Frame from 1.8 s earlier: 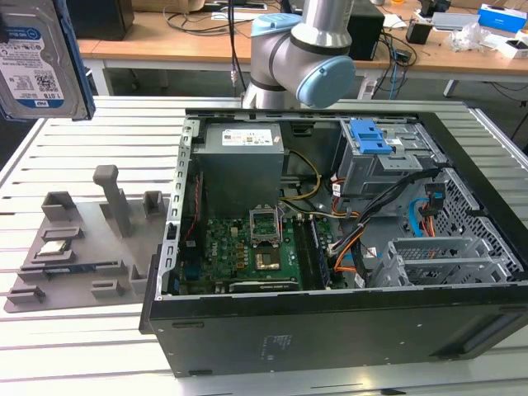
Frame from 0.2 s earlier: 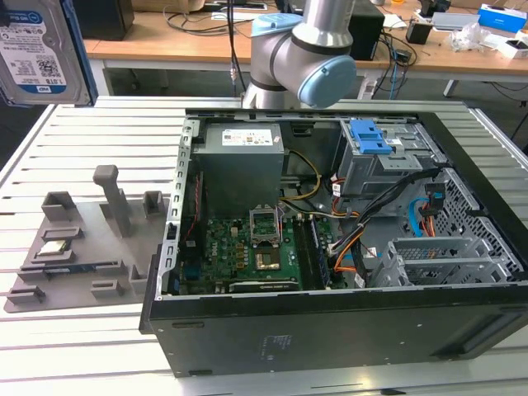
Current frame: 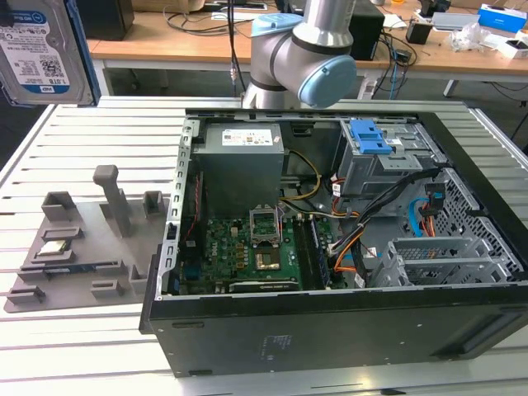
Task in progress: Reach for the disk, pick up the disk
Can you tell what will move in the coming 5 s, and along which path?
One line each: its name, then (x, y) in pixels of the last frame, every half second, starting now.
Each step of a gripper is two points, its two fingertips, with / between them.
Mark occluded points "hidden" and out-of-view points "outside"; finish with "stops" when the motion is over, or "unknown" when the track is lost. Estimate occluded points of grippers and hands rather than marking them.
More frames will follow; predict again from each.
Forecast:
hard disk in blue caddy: (31, 37) (46, 37) (59, 37) (73, 37) (86, 37) (98, 37) (110, 37) (121, 38) (137, 38) (152, 38) (166, 38)
black robot gripper: (3, 25)/(18, 18) (17, 25)/(31, 19) (32, 26)/(44, 19) (47, 26)/(59, 19) (63, 26)/(73, 20) (76, 26)/(87, 20) (89, 27)/(99, 20) (101, 27)/(111, 21) (118, 28)/(126, 21) (135, 28)/(142, 21) (150, 29)/(157, 22)

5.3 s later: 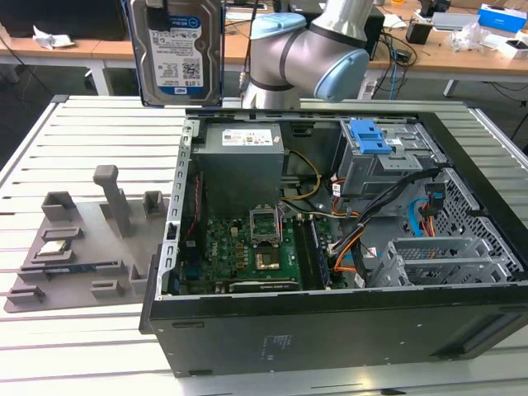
hard disk in blue caddy: (175, 38) (190, 38) (206, 39) (224, 39) (241, 40) (255, 40) (270, 40) (282, 41) (292, 41) (303, 41) (313, 41)
black robot gripper: (159, 29)/(165, 22) (174, 29)/(179, 23) (191, 30)/(194, 23) (209, 30)/(212, 24) (227, 31)/(229, 24) (243, 31)/(243, 25) (258, 32)/(258, 25) (272, 32)/(271, 26) (282, 33)/(281, 26) (293, 33)/(291, 26) (304, 34)/(301, 26)

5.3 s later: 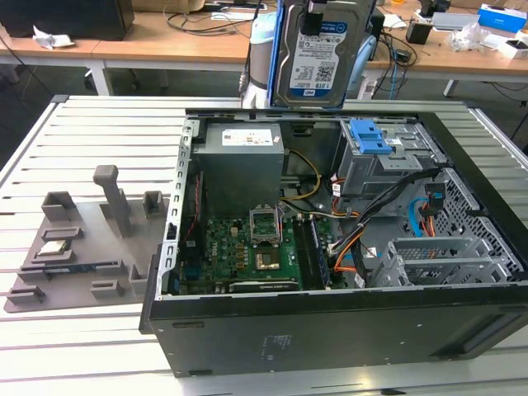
hard disk in blue caddy: (319, 41) (320, 43) (321, 45) (322, 48) (324, 51) (325, 53) (326, 56) (327, 57) (328, 59) (329, 62) (330, 65)
black robot gripper: (310, 34)/(307, 26) (311, 35)/(308, 28) (312, 37)/(309, 29) (313, 40)/(310, 32) (315, 42)/(311, 34) (316, 45)/(312, 36) (316, 46)/(313, 38) (317, 48)/(314, 40) (318, 49)/(314, 41) (319, 53)/(316, 45) (320, 55)/(317, 47)

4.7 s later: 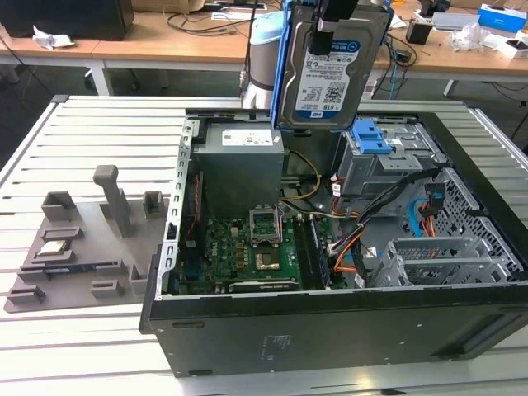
hard disk in blue caddy: (329, 63) (331, 66) (332, 69) (334, 72) (335, 76) (337, 79) (338, 82) (341, 88) (344, 93) (346, 98) (349, 102)
black robot gripper: (319, 54)/(316, 45) (321, 57)/(317, 48) (322, 60)/(318, 51) (324, 64)/(320, 54) (325, 68)/(321, 58) (327, 71)/(323, 62) (328, 75)/(324, 65) (331, 81)/(327, 70) (333, 86)/(329, 75) (335, 91)/(331, 80) (337, 95)/(332, 84)

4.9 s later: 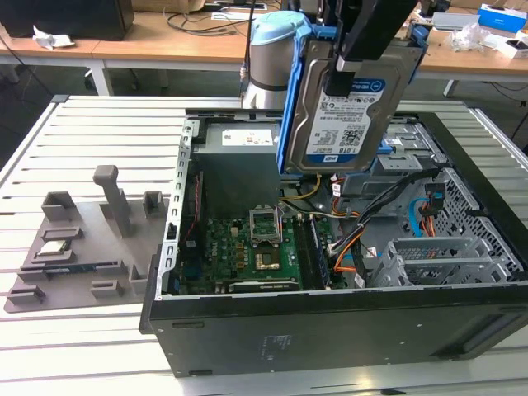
hard disk in blue caddy: (348, 101) (350, 106) (353, 111) (355, 117) (358, 123) (361, 129) (364, 134) (367, 140) (371, 149) (377, 161) (381, 170)
black robot gripper: (337, 94)/(332, 83) (339, 99)/(334, 87) (341, 104)/(336, 92) (344, 110)/(338, 98) (346, 117)/(341, 104) (349, 123)/(343, 110) (351, 128)/(345, 115) (354, 136)/(348, 121) (358, 145)/(352, 130) (364, 158)/(357, 143) (368, 168)/(361, 152)

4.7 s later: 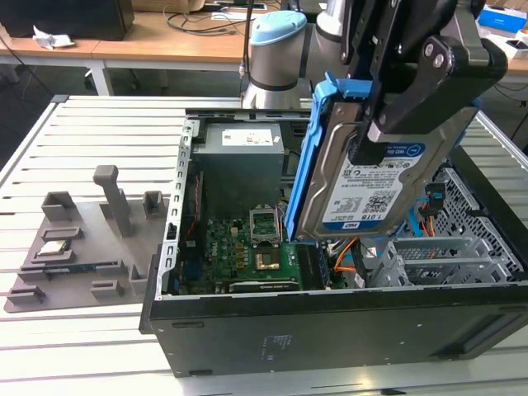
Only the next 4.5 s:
hard disk in blue caddy: (379, 165) (382, 173) (384, 176) (388, 176) (403, 176) (422, 176) (439, 176) (457, 176) (475, 176) (485, 176)
black robot gripper: (365, 163)/(359, 147) (369, 171)/(362, 155) (371, 175)/(364, 158) (375, 175)/(367, 158) (392, 175)/(383, 158) (412, 175)/(402, 158) (431, 175)/(420, 158) (450, 175)/(438, 158) (469, 175)/(455, 158) (481, 175)/(466, 158)

